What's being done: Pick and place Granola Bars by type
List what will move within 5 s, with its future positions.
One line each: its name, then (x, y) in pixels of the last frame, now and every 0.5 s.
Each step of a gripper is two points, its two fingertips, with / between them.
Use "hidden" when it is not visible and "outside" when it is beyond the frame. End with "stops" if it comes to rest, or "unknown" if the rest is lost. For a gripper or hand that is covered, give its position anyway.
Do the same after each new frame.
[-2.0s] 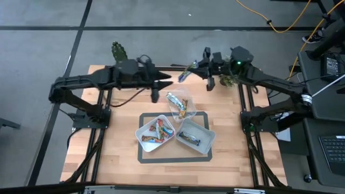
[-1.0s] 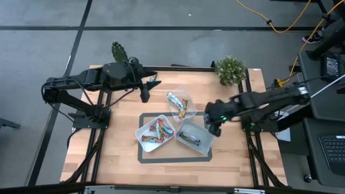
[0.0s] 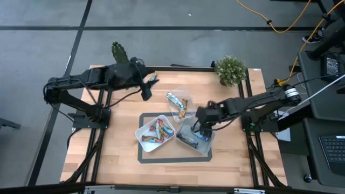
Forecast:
light blue and orange granola bar: (152, 81) (152, 81) hidden hidden hidden hidden (160, 59) (151, 76) (170, 99) (181, 97) (180, 106)
robot's left gripper: (157, 72)/(160, 80) (148, 74)/(152, 79) (151, 80)/(155, 84) (148, 78)/(153, 85) (148, 82)/(152, 88) (152, 86)/(152, 87) (168, 74)/(168, 74) (144, 86)/(144, 86) (165, 105)/(165, 106) (178, 100)/(178, 100) (177, 101)/(178, 104)
robot's right gripper: (200, 128)/(202, 119) (203, 91)/(209, 83) (202, 84)/(206, 75) (203, 81)/(207, 72) (202, 81)/(206, 72) (202, 81)/(206, 72) (203, 82)/(207, 73) (204, 84)/(207, 75) (203, 84)/(207, 76) (204, 84)/(208, 76) (203, 87)/(206, 78)

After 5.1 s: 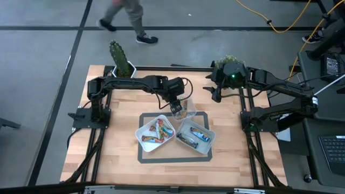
robot's left gripper: (177, 100)/(179, 104) (177, 94)/(179, 100) (129, 76)/(127, 86) (95, 78)/(90, 89) (121, 88)/(119, 96) (136, 99)/(135, 107) (138, 101)/(139, 109) stops
robot's right gripper: (203, 87)/(206, 78) (203, 87)/(206, 78) (202, 87)/(204, 77) (201, 85)/(203, 76) (201, 85)/(203, 76) (201, 87)/(203, 78) (201, 87)/(203, 78) (201, 91)/(201, 81) (207, 110)/(207, 102) (212, 119)/(210, 113) (216, 123)/(215, 117)

